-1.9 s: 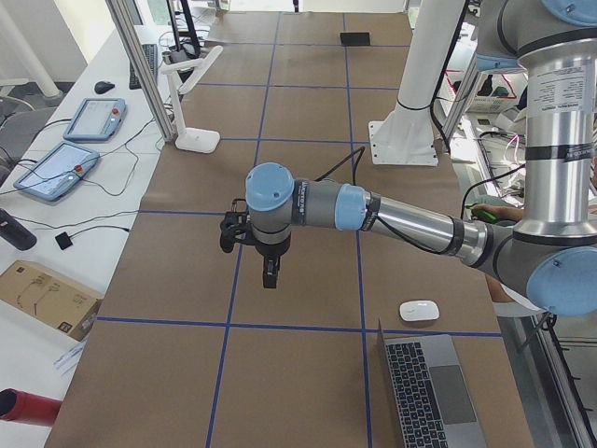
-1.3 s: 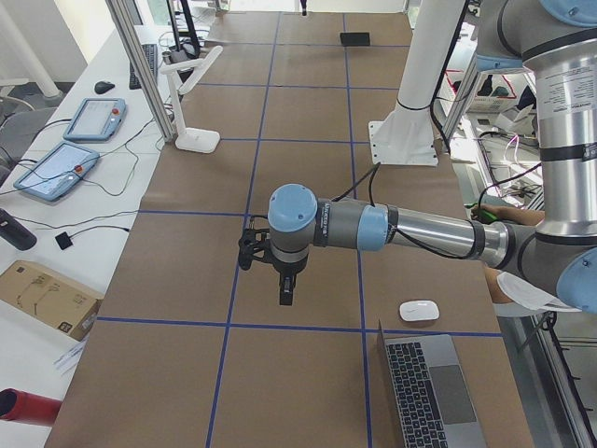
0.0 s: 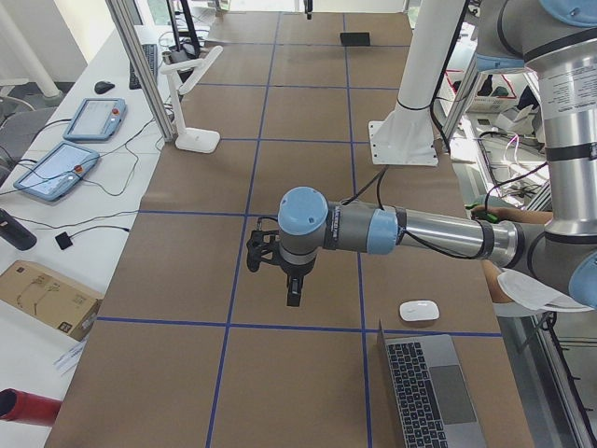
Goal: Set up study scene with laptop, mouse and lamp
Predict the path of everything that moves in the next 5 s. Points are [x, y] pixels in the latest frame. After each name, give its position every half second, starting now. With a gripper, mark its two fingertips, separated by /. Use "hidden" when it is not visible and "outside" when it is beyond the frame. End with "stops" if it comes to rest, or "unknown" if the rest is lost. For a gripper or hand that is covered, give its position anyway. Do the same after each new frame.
robot's left gripper: [293, 300]/[296, 266] [293, 299]/[294, 265] [293, 299]/[294, 266] [294, 300]/[295, 266] [293, 300]/[295, 267] [294, 301]/[295, 267] [295, 305]/[297, 271] [317, 330]/[329, 297] [345, 359]/[359, 324] [384, 380]/[372, 339] [410, 390]/[375, 361]
robot's right gripper: [310, 21]/[307, 15] [322, 25]/[316, 20] [332, 28]/[323, 24] [343, 29]/[333, 27] [343, 34]/[335, 34] [339, 36]/[331, 37] [335, 35]/[326, 35] [325, 28]/[318, 26] [318, 24]/[311, 21] [313, 21]/[307, 18] [309, 20]/[304, 17]

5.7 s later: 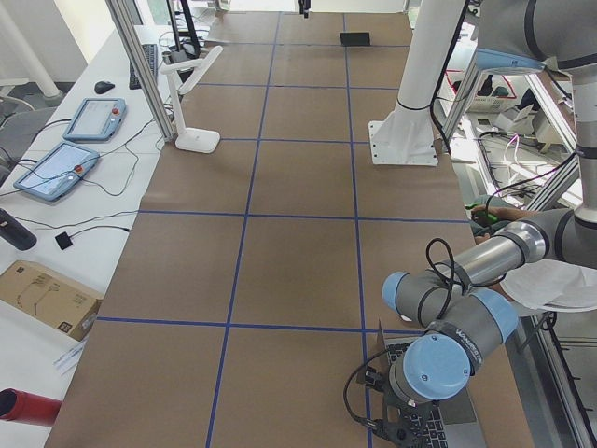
grey open laptop: [425, 396] [425, 396] [425, 396] [399, 392] [353, 387] [312, 345] [278, 255] [267, 198] [275, 169] [283, 141] [277, 138]
robot's left gripper: [410, 400]/[370, 384] [417, 398]/[377, 386] [415, 396]/[386, 389] [392, 390]/[389, 389] [349, 375]/[347, 374] [269, 308]/[267, 307] [233, 203]/[232, 202] [259, 127]/[258, 127] [277, 102]/[276, 102] [263, 98]/[262, 97] [254, 100]/[253, 100]

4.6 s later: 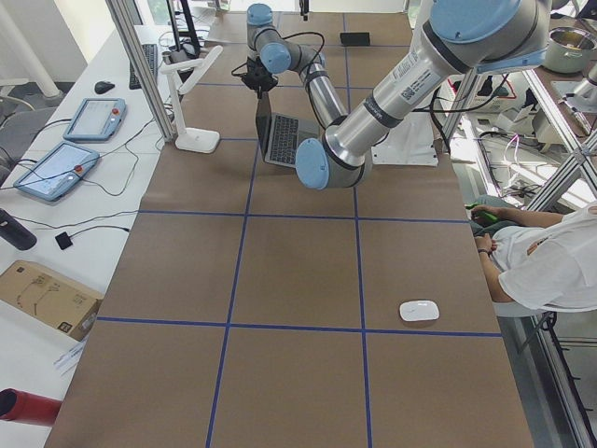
grey open laptop: [285, 136] [276, 138] [268, 139] [265, 141] [261, 142] stops
robot's left gripper: [261, 98]/[260, 98] [253, 100]/[252, 99] [243, 103]/[242, 103] [236, 110]/[234, 109] [247, 118]/[229, 112] [265, 135]/[242, 124] [267, 146]/[245, 132] [263, 152]/[245, 134] [261, 145]/[242, 126] [260, 144]/[242, 123] [254, 160]/[237, 138]
robot's right gripper: [306, 22]/[303, 17] [306, 22]/[303, 17] [306, 22]/[304, 17] [306, 22]/[304, 17] [306, 22]/[303, 17] [310, 23]/[307, 20] [326, 33]/[317, 32] [336, 35]/[325, 37] [336, 24]/[325, 29] [340, 29]/[331, 34] [343, 34]/[335, 40]

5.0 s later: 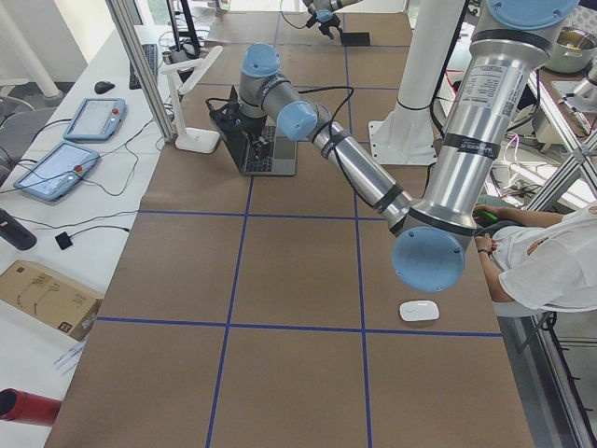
robot's left gripper: [254, 159]/[238, 137] [249, 170]/[234, 146] [249, 172]/[235, 147] [250, 170]/[236, 146] [252, 168]/[237, 143] [256, 163]/[241, 138] [259, 160]/[243, 135] stops
robot's right gripper: [343, 34]/[335, 40] [347, 32]/[340, 39] [347, 32]/[339, 39] [348, 31]/[340, 39] [350, 31]/[342, 39] [353, 31]/[345, 38] [354, 30]/[347, 38] [354, 33]/[348, 40] [353, 38]/[351, 40] [352, 39]/[352, 39] [350, 32]/[350, 32]

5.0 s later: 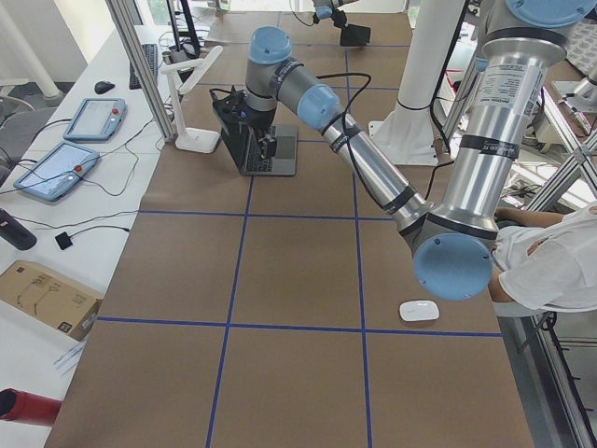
black mouse pad: [355, 35] [335, 39] [319, 52] [307, 71] [295, 90] [293, 96] [292, 99] stops
robot's left gripper: [260, 160]/[244, 135] [263, 166]/[247, 141] [261, 191]/[248, 166] [257, 206]/[243, 182] [256, 207]/[242, 183] [255, 207]/[241, 183] [254, 206]/[240, 182] [255, 203]/[241, 178] [255, 202]/[241, 177] [259, 203]/[244, 178] [270, 211]/[259, 185]
robot's right gripper: [351, 32]/[351, 32] [332, 30]/[332, 30] [310, 48]/[310, 48] [296, 75]/[296, 75] [285, 86]/[285, 86] [281, 93]/[281, 93] [278, 94]/[279, 97] [272, 98]/[272, 101] [266, 96]/[267, 100] [272, 78]/[275, 83] [281, 57]/[285, 58]

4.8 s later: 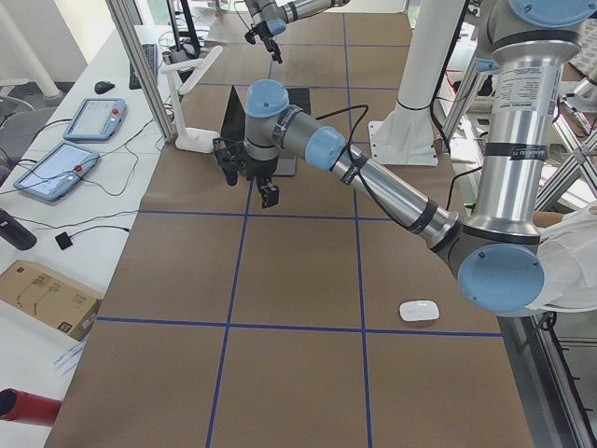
robot's left gripper: [265, 207]/[252, 181] [286, 227]/[282, 200] [312, 245]/[313, 220] [344, 300]/[344, 271] [372, 334]/[367, 302] [383, 333]/[374, 302] [387, 327]/[376, 298] [391, 323]/[380, 296] [398, 320]/[389, 293] [410, 324]/[401, 297] [416, 323]/[408, 296]
robot's right gripper: [277, 62]/[282, 64] [287, 46]/[290, 45] [285, 33]/[283, 31] [279, 25]/[276, 21] [278, 21]/[274, 17] [278, 20]/[274, 16] [277, 23]/[273, 18] [277, 24]/[273, 19] stops

